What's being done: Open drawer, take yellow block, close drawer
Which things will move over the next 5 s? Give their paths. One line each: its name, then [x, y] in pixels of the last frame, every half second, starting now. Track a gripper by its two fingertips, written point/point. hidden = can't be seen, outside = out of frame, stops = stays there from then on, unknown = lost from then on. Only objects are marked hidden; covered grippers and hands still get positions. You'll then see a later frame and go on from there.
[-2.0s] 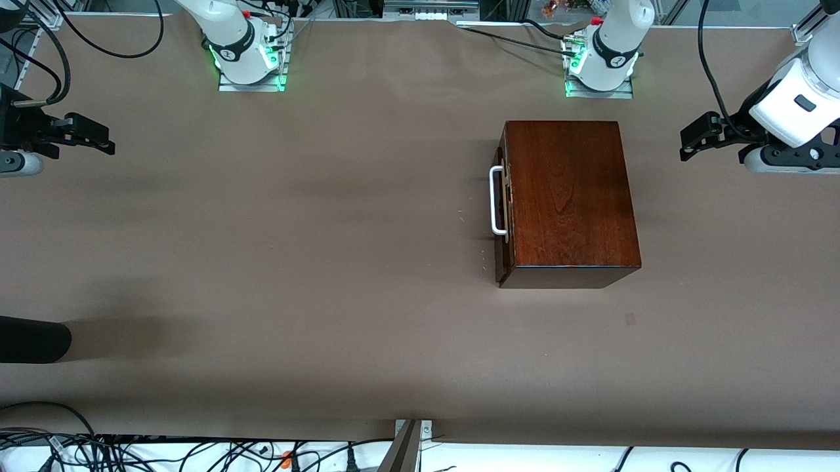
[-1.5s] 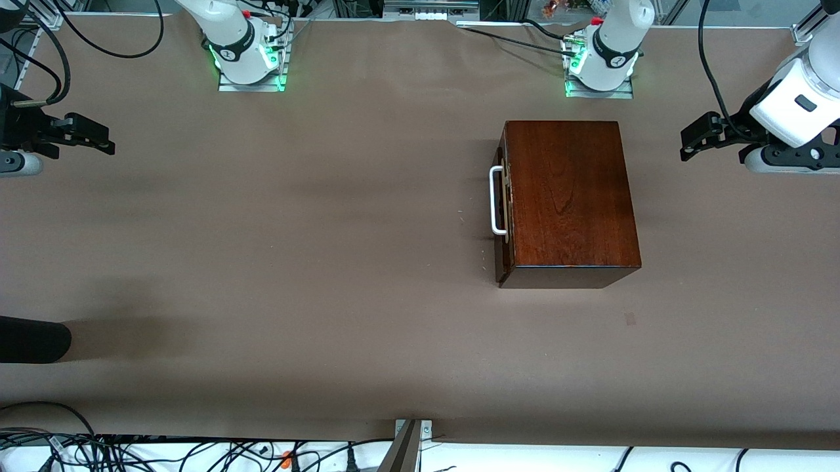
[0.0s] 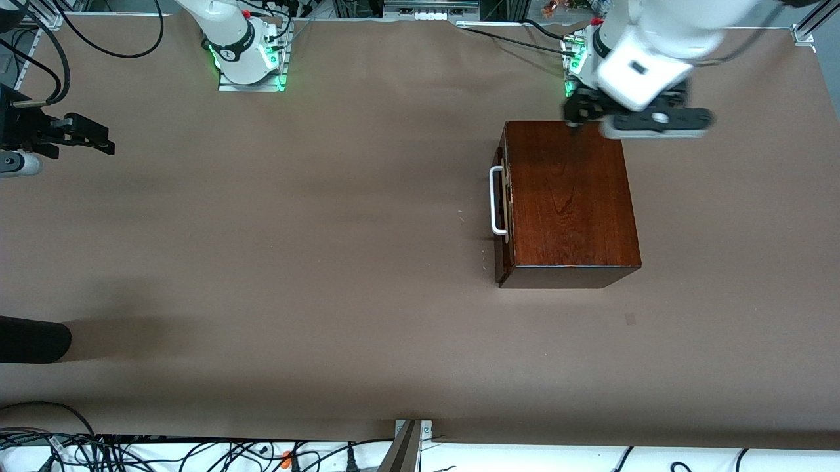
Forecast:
wooden drawer with white handle: [553, 202] [553, 202] [553, 202] [553, 202] [553, 202] [551, 202] [550, 202] [547, 202] [536, 202] [519, 202] [508, 202]
yellow block: hidden hidden hidden hidden hidden hidden hidden hidden [510, 189] [494, 189] [483, 189]
robot's left gripper: [574, 130]/[628, 130] [465, 124]/[512, 117] [445, 153]/[486, 148] [450, 173]/[488, 173] [455, 186]/[492, 187] [461, 198]/[496, 199] [459, 202]/[495, 200] [454, 202]/[490, 200] [443, 203]/[478, 200] [426, 203]/[461, 200] [414, 203]/[449, 200]

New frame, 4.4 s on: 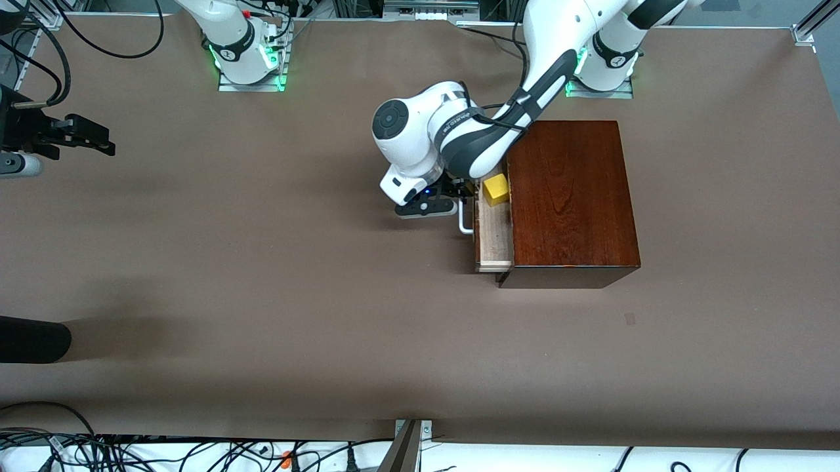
wooden drawer with white handle: [521, 202] [510, 202] [499, 202] [488, 202] [477, 202] stops
yellow block: [496, 189] [485, 189] [474, 189] [463, 190] [451, 191] stops
robot's left gripper: [429, 203]/[464, 200] [418, 203]/[453, 200] [406, 203]/[441, 200] [395, 202]/[430, 199] [379, 197]/[416, 195] [377, 166]/[419, 164] [488, 170]/[537, 170] [599, 190]/[650, 190] [651, 185]/[704, 186] [689, 175]/[744, 181] [706, 166]/[762, 177]
robot's right gripper: [59, 154]/[111, 151] [59, 154]/[111, 151] [59, 154]/[111, 151] [59, 154]/[111, 151] [59, 154]/[111, 151] [59, 155]/[110, 152] [71, 157]/[122, 152] [174, 181]/[218, 180] [255, 184]/[293, 205] [364, 168]/[385, 204] [440, 182]/[443, 221]

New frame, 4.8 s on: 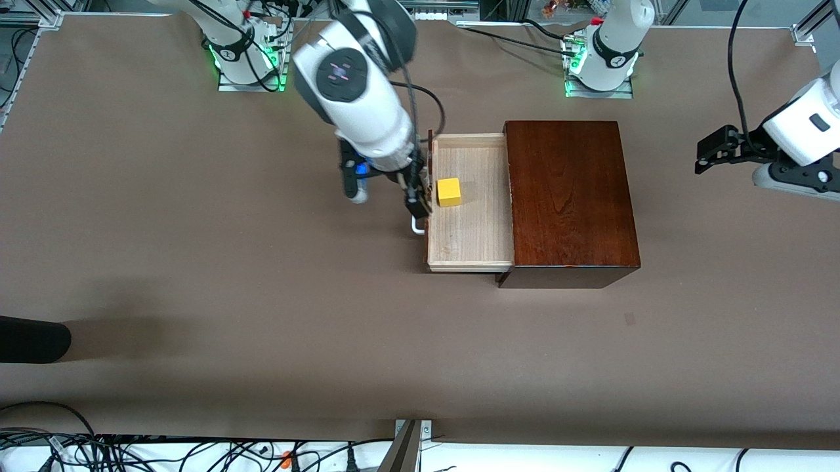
yellow block: [449, 191] [449, 191] [449, 192] [449, 193] [449, 192] [449, 185] [432, 180] [358, 217] [275, 231] [245, 235] [233, 237]
robot's left gripper: [700, 168]/[756, 179] [703, 164]/[759, 174] [686, 164]/[742, 172] [686, 164]/[742, 171] [686, 164]/[742, 171] [687, 164]/[743, 171] [688, 164]/[744, 171] [667, 163]/[722, 173] [626, 168]/[677, 182] [539, 152]/[585, 176] [427, 126]/[460, 156]
robot's right gripper: [421, 173]/[427, 212] [456, 186]/[457, 223] [456, 171]/[461, 206] [448, 170]/[453, 205] [447, 175]/[451, 201] [450, 178]/[453, 199] [429, 166]/[437, 187] [355, 206]/[370, 225] [262, 224]/[284, 234] [215, 235]/[238, 236] [219, 236]/[241, 235]

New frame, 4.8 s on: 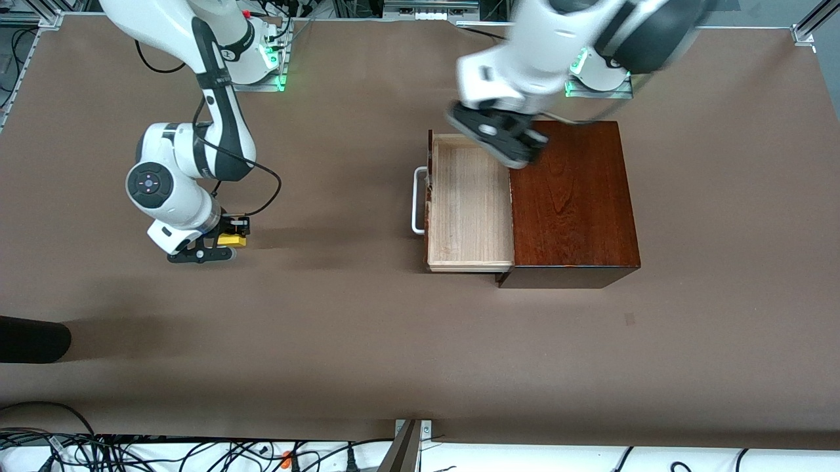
wooden drawer with white handle: [475, 202] [475, 202] [475, 202] [475, 202] [475, 202] [482, 202] [490, 202] [502, 202] [522, 202] [537, 202] [553, 202]
robot's left gripper: [477, 133]/[516, 162] [402, 130]/[425, 163] [410, 156]/[411, 192] [407, 170]/[403, 203] [417, 174]/[416, 209] [425, 173]/[423, 208] [441, 175]/[440, 210] [444, 175]/[445, 211] [467, 173]/[470, 209] [483, 171]/[487, 207] [497, 170]/[502, 206]
robot's right gripper: [218, 236]/[240, 235] [230, 236]/[250, 235] [222, 239]/[250, 235] [203, 237]/[238, 234] [137, 217]/[182, 213] [98, 186]/[147, 182] [77, 177]/[131, 172] [52, 160]/[105, 160] [45, 153]/[98, 153] stops

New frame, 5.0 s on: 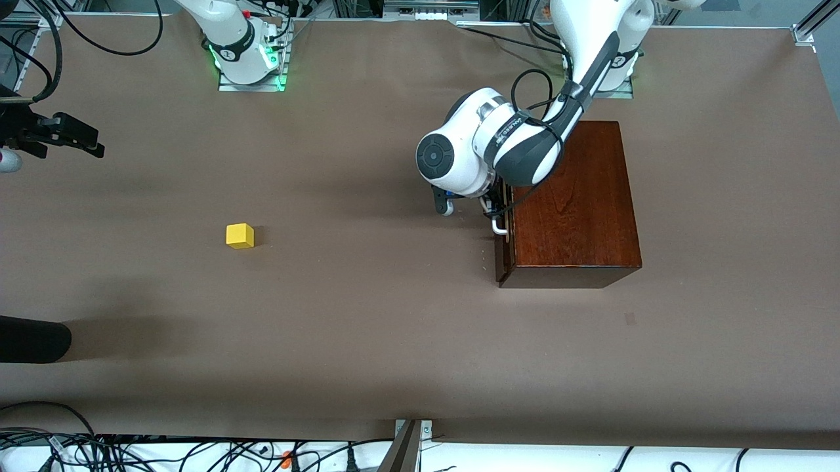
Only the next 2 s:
robot's left gripper: [497, 170]/[502, 206] [468, 162]/[483, 197] [463, 146]/[499, 172] [586, 154]/[643, 166] [677, 179]/[734, 179]

